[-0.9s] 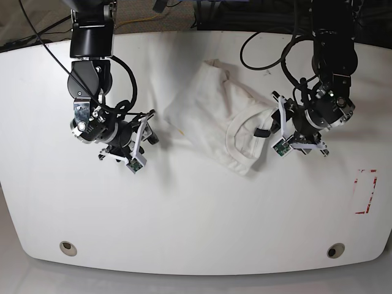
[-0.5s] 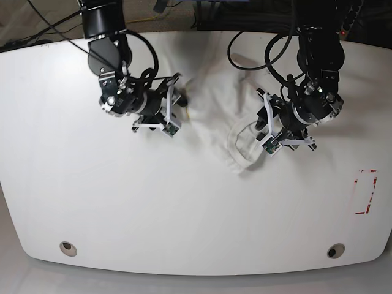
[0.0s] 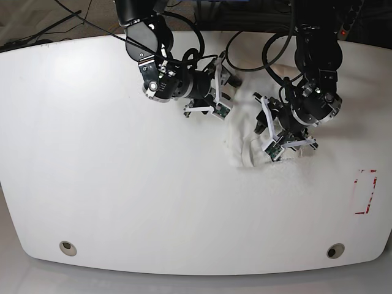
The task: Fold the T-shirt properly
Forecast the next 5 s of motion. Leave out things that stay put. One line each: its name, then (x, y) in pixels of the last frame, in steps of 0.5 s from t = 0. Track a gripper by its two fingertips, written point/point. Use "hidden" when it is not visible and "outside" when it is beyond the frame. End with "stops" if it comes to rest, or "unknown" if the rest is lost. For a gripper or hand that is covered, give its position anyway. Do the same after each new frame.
white T-shirt: (268, 116) (269, 119) (287, 121) (359, 119) (369, 111) (379, 103) (383, 99) stops
robot's left gripper: (270, 146)/(257, 137) (281, 134)/(255, 124) (296, 123)/(272, 115) (379, 117)/(358, 109) outside (386, 157)/(361, 149) (306, 152)/(277, 145) (285, 86)/(256, 80) (287, 23)/(257, 17) outside outside
robot's right gripper: (235, 87)/(226, 99) (213, 103)/(202, 113) (209, 108)/(197, 119) (204, 110)/(193, 122) (202, 112)/(190, 123) (186, 138)/(173, 148) (133, 151)/(119, 156) (112, 98)/(99, 102) (119, 38)/(105, 40) outside outside

